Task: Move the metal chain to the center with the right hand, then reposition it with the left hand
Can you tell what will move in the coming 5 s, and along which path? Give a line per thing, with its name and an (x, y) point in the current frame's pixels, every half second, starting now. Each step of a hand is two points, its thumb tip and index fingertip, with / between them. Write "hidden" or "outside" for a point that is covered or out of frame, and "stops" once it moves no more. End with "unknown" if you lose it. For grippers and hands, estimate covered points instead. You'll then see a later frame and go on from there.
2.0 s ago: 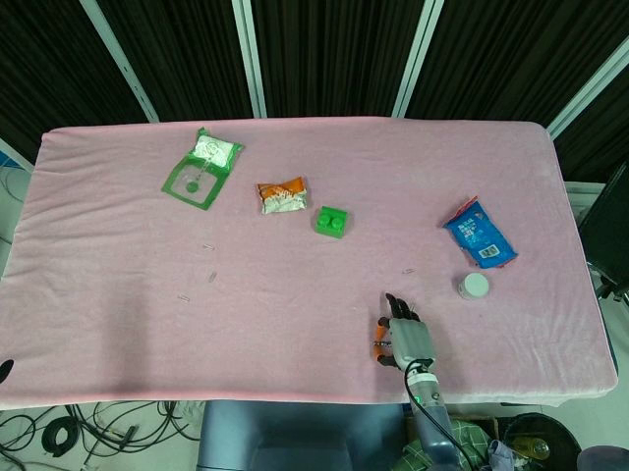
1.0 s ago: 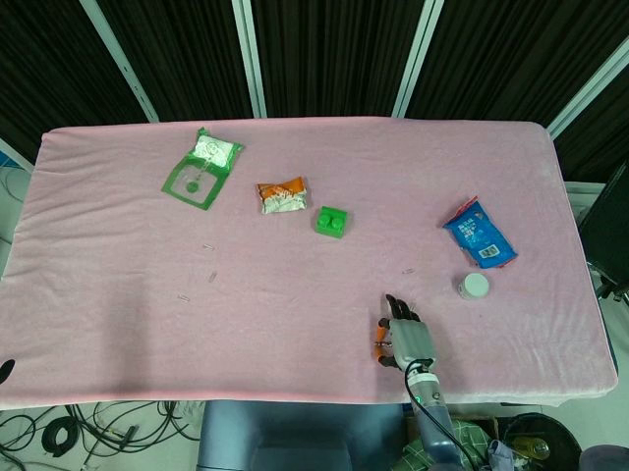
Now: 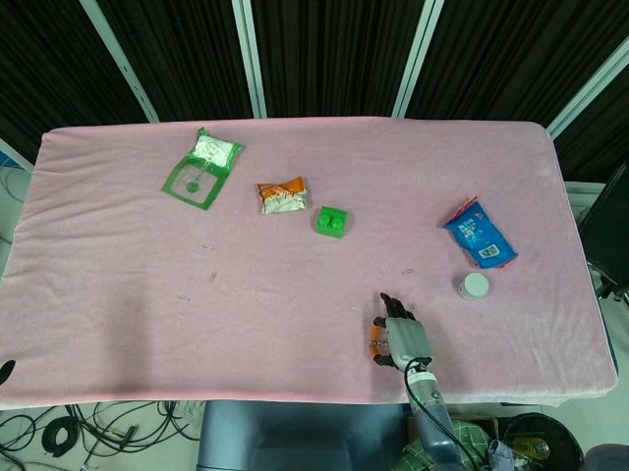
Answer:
metal chain rod: (386, 343) (397, 323) (414, 305) (419, 302) (413, 304) (408, 305) (409, 291) (411, 273) (408, 266) (404, 264) (399, 264)
right robot hand: (372, 346)/(374, 339) (383, 322)/(384, 315) (401, 298)/(404, 292) (407, 294)/(410, 288) (402, 296)/(405, 290) (398, 298)/(400, 292) (399, 283)/(401, 278) (401, 266)/(403, 260) (399, 260)/(401, 254) (395, 258)/(398, 252) (390, 258)/(393, 252)

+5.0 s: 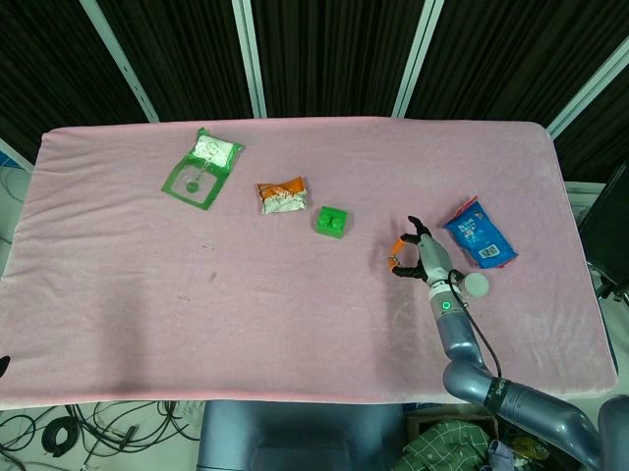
metal chain rod: (399, 264) (382, 267) (334, 288) (307, 287) (291, 288) (283, 292) stops
left robot hand: (9, 357)/(0, 298) (9, 355)/(0, 296) (14, 357)/(0, 298) (18, 358)/(0, 297) (19, 359)/(0, 297) (20, 358)/(0, 297) (25, 357)/(0, 295) (52, 355)/(35, 291) (87, 339)/(84, 278) (120, 327)/(124, 277) (174, 331)/(183, 287)
right robot hand: (390, 258)/(393, 252) (369, 268)/(370, 262) (319, 293)/(318, 287) (292, 291)/(292, 285) (275, 295)/(274, 281) (272, 300)/(271, 257) (309, 277)/(311, 219) (403, 275)/(407, 205) (502, 327)/(512, 255) (546, 357)/(573, 290) (543, 372)/(557, 304)

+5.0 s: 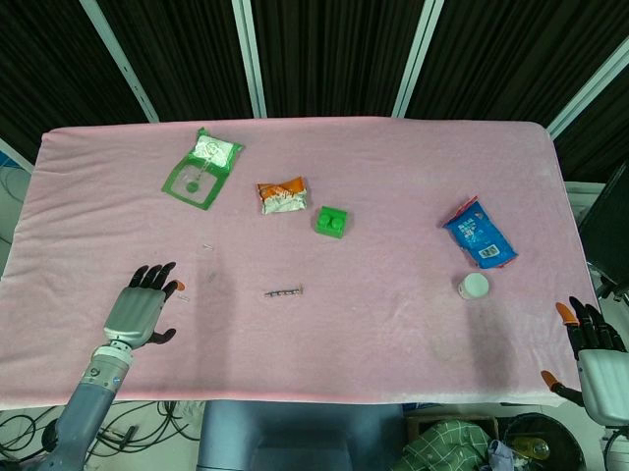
left robot hand: (174, 331)/(183, 287) (200, 318)/(209, 282) (234, 302)/(243, 272) (251, 297)/(258, 277) (262, 301)/(268, 284) (268, 301)/(272, 289) (267, 296)/(270, 288) (268, 293)/(271, 287) (270, 293)/(273, 286) stops
right robot hand: (543, 372)/(557, 304) (540, 370)/(554, 303) (543, 368)/(559, 302) (547, 366)/(565, 300) (551, 364)/(571, 299) stops

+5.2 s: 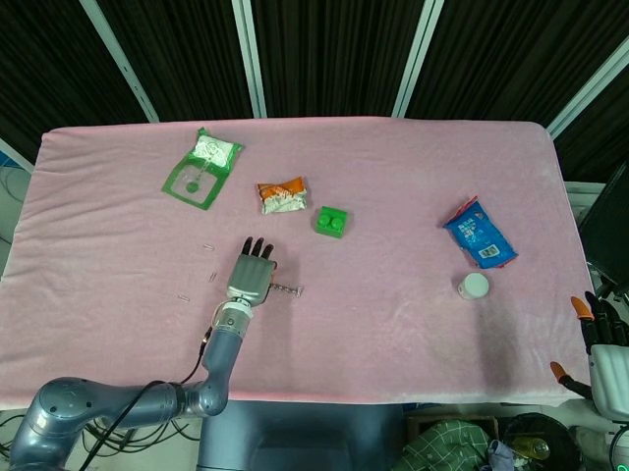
metal chain rod: (282, 288) (263, 274) (226, 263) (186, 270) (173, 286) (172, 287) (171, 284) (189, 263) (206, 262) (210, 270) (210, 271)
small paper clip: (299, 291) (278, 278) (238, 269) (198, 276) (184, 292) (182, 292) (182, 288) (189, 273) hidden hidden hidden
small paper clip: (299, 291) (278, 278) (238, 269) (198, 276) (184, 292) (182, 292) (182, 288) (189, 273) hidden hidden hidden
left robot hand: (270, 287)/(273, 282) (252, 273)/(256, 267) (218, 262)/(223, 256) (180, 268)/(184, 262) (166, 284)/(171, 278) (165, 285)/(170, 279) (165, 282)/(170, 276) (183, 261)/(188, 256) (200, 260)/(206, 255) (204, 268)/(210, 263) (204, 269)/(210, 264)

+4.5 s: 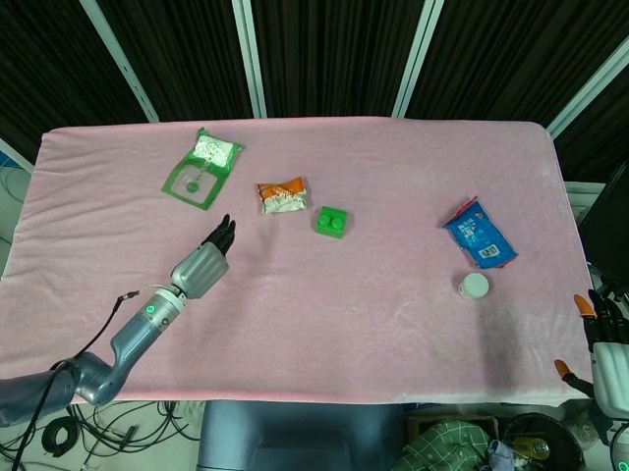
metal chain rod: (210, 270) (210, 271) (205, 267) (198, 250) (197, 239) (204, 241) (207, 243) (209, 245) (209, 244) (211, 245) (223, 251)
small paper clip: hidden hidden hidden hidden hidden hidden hidden hidden hidden (223, 251) (236, 255)
small paper clip: hidden hidden hidden hidden hidden hidden hidden hidden hidden (223, 251) (236, 255)
small paper clip: hidden hidden hidden hidden hidden hidden hidden hidden hidden (222, 252) (235, 256)
small paper clip: hidden hidden hidden hidden hidden hidden hidden hidden hidden (222, 252) (235, 256)
small paper clip: hidden hidden hidden hidden (208, 246) hidden hidden hidden hidden (223, 251) (235, 256)
left robot hand: (204, 268)/(210, 263) (204, 269)/(210, 264) (199, 265)/(205, 260) (192, 248)/(198, 243) (191, 237)/(197, 232) (198, 239)/(204, 234) (201, 241)/(207, 236) (203, 243)/(209, 238) (203, 242)/(209, 237) (204, 243)/(209, 238) (211, 250)/(215, 243)

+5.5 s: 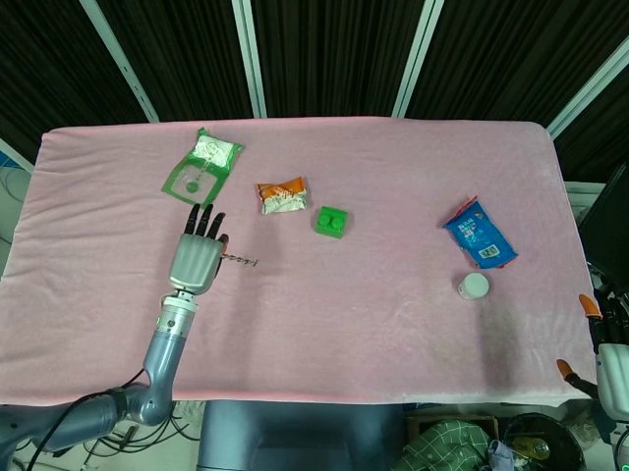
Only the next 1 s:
metal chain rod: (239, 259) (271, 266) (280, 271)
small paper clip: (255, 262) (286, 268) (295, 271)
small paper clip: (255, 262) (286, 268) (295, 271)
small paper clip: (255, 263) (286, 270) (295, 273)
small paper clip: (255, 263) (286, 270) (295, 273)
small paper clip: (255, 263) (286, 270) (295, 273)
left robot hand: (221, 259)/(224, 251) (255, 267)/(258, 257) (261, 276)/(272, 244)

